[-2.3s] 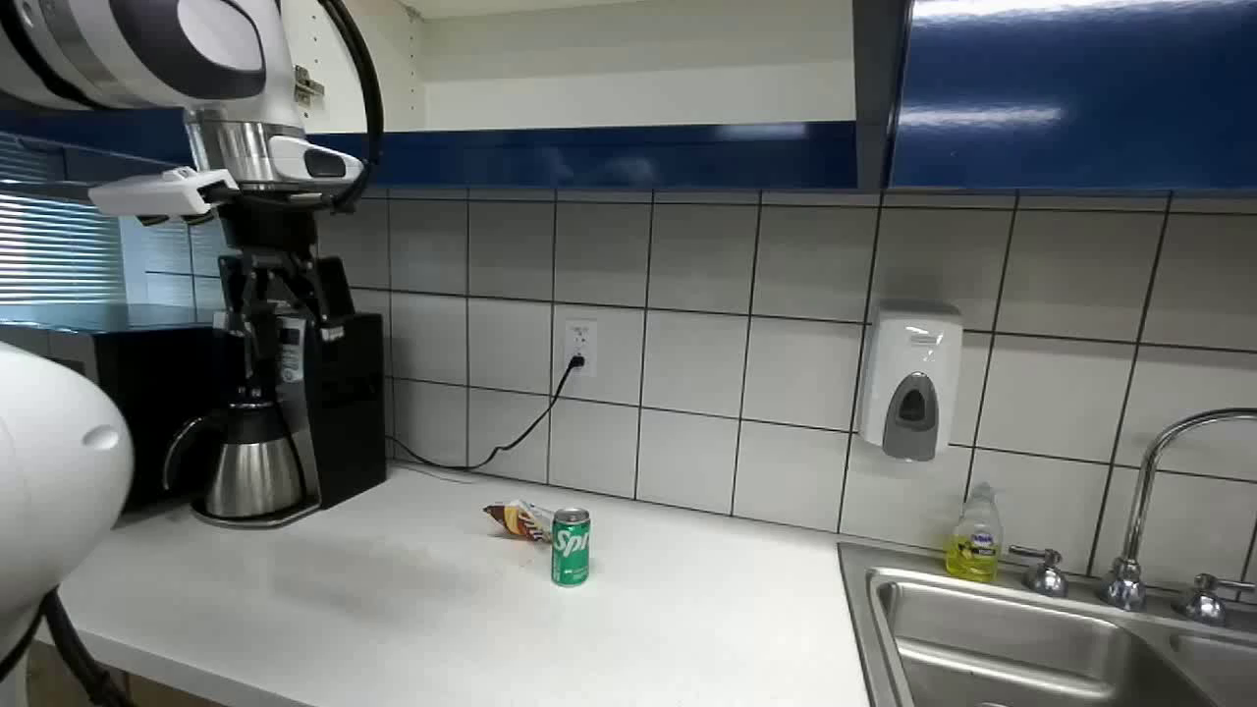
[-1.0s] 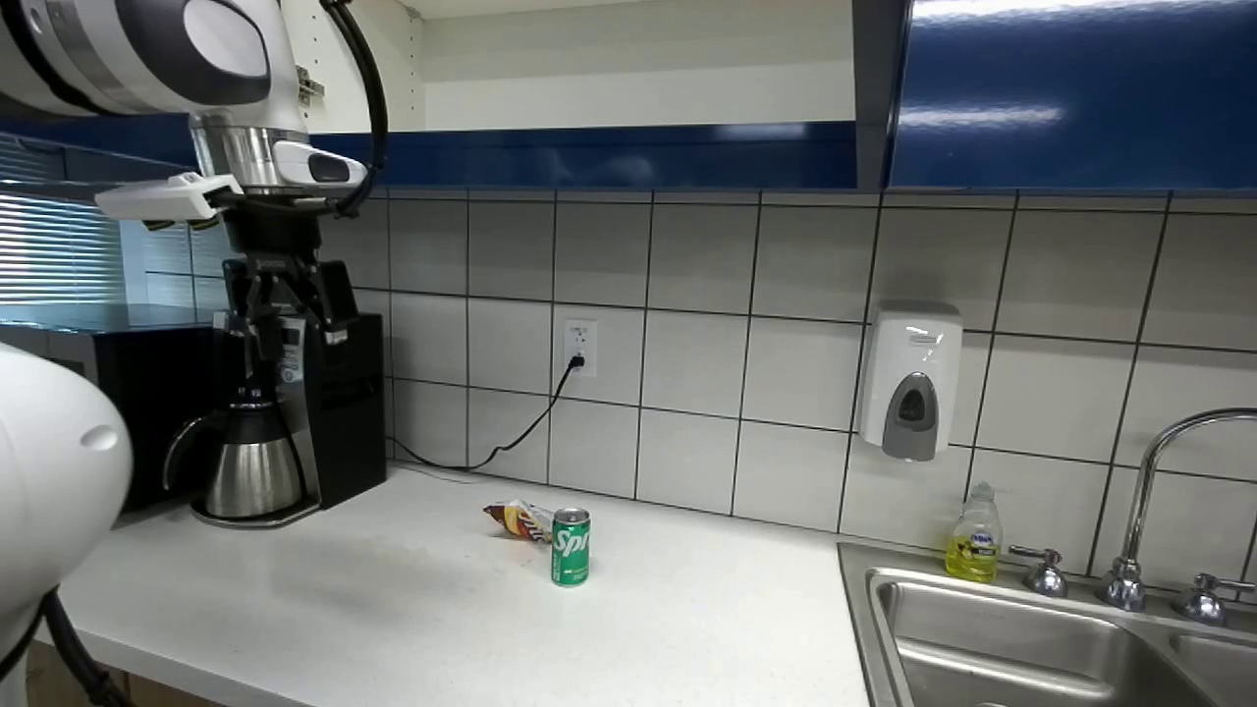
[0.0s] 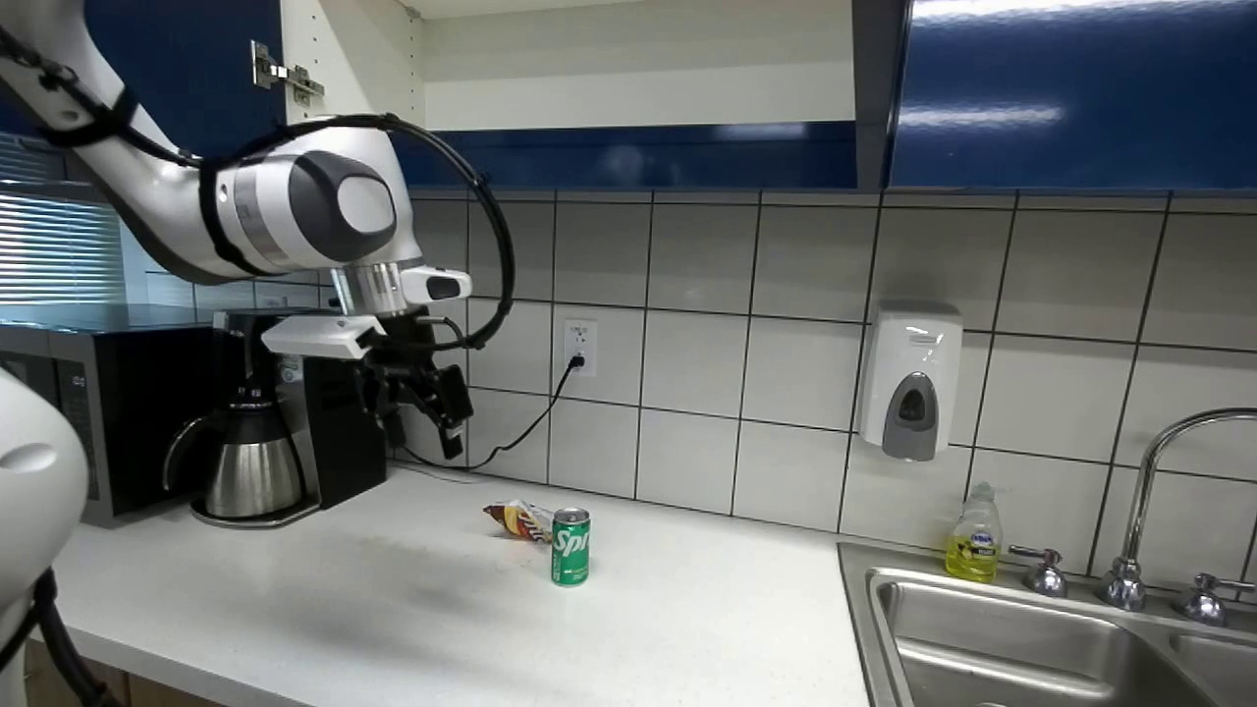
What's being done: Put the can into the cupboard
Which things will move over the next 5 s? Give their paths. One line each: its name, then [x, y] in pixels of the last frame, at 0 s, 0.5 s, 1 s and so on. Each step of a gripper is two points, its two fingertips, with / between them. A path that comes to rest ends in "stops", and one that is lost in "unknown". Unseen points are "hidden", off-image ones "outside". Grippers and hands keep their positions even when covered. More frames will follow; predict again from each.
green Sprite can: [570, 546] [570, 546] [570, 546] [570, 546] [570, 546] [570, 546] [570, 545] [568, 543] [557, 537] [524, 515] [483, 488]
gripper: [454, 453]/[399, 446] [501, 500]/[447, 493] [534, 520]/[484, 513] [554, 540]/[507, 533] [573, 555]/[529, 546] [582, 544]/[540, 536] [584, 539]/[543, 530] [583, 540]/[555, 534] [577, 538]/[549, 532] [536, 516]/[509, 509] [492, 494]/[463, 488]

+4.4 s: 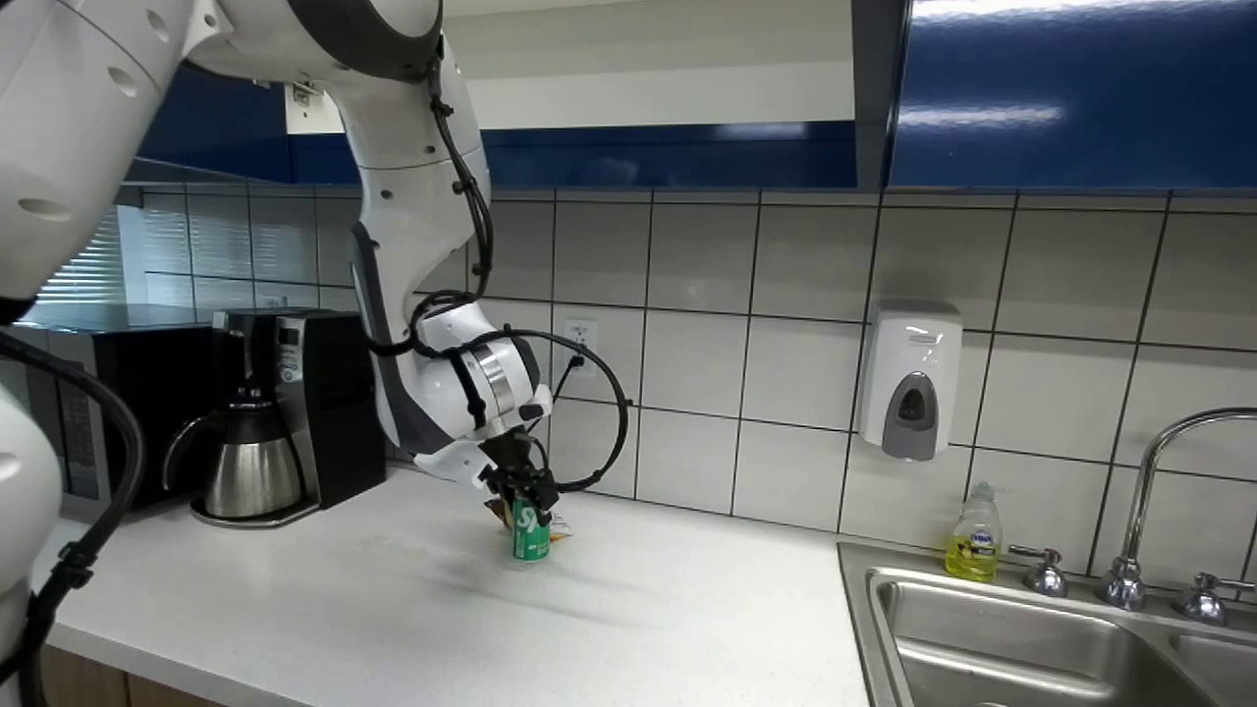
green Sprite can: [532, 520] [491, 493] [453, 463] [429, 417] [407, 366] [384, 311] [371, 252] [364, 198] [364, 159] [372, 129] [380, 98]
gripper: [546, 523]/[519, 516] [500, 498]/[472, 491] [472, 462]/[440, 459] [453, 413]/[419, 414] [424, 358]/[389, 361] [404, 302]/[368, 307] [393, 242]/[358, 249] [387, 187]/[351, 194] [382, 147]/[346, 155] [377, 97]/[342, 106] [396, 80]/[362, 88]

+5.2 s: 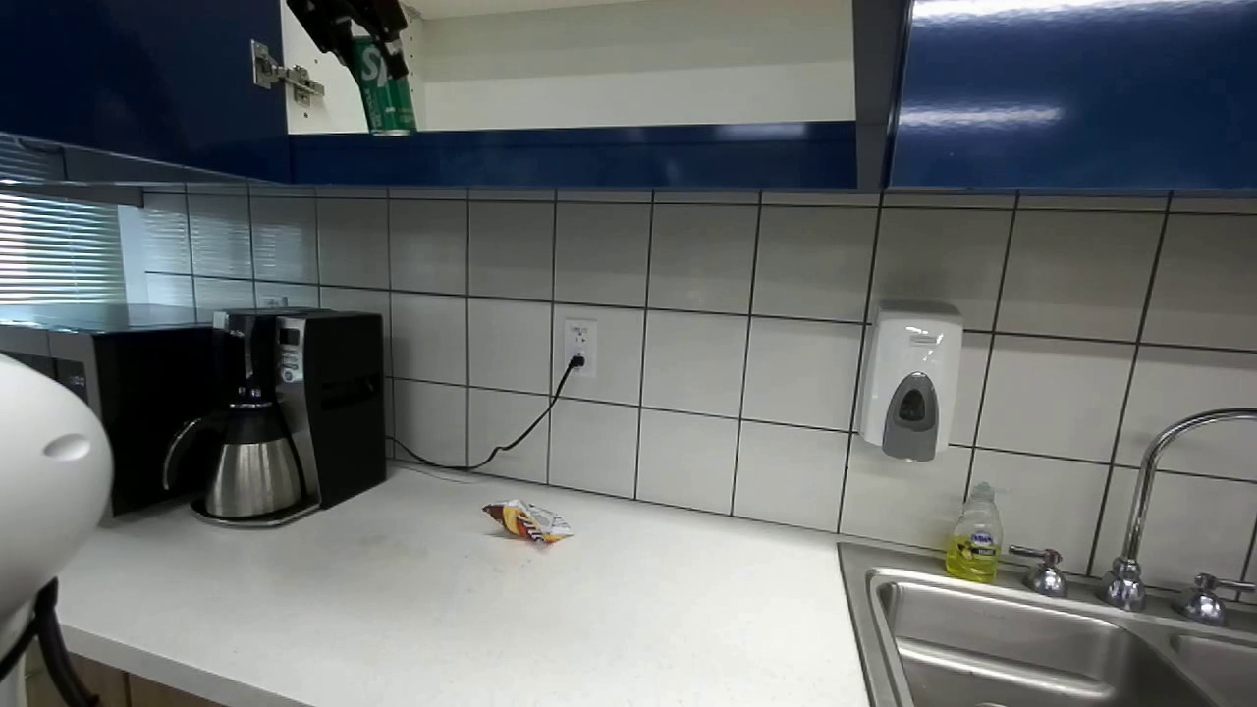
green Sprite can: [383, 86] [387, 65] [400, 54] [422, 65] [435, 82] [437, 89] stops
gripper: [404, 77]/[370, 85] [406, 51]/[373, 60] [419, 41]/[387, 50] [442, 57]/[412, 65] [453, 80]/[424, 86] [454, 84]/[426, 90] [458, 85]/[430, 91] [465, 85]/[426, 94] [463, 82]/[424, 92] [453, 74]/[413, 84] [428, 63]/[386, 73]

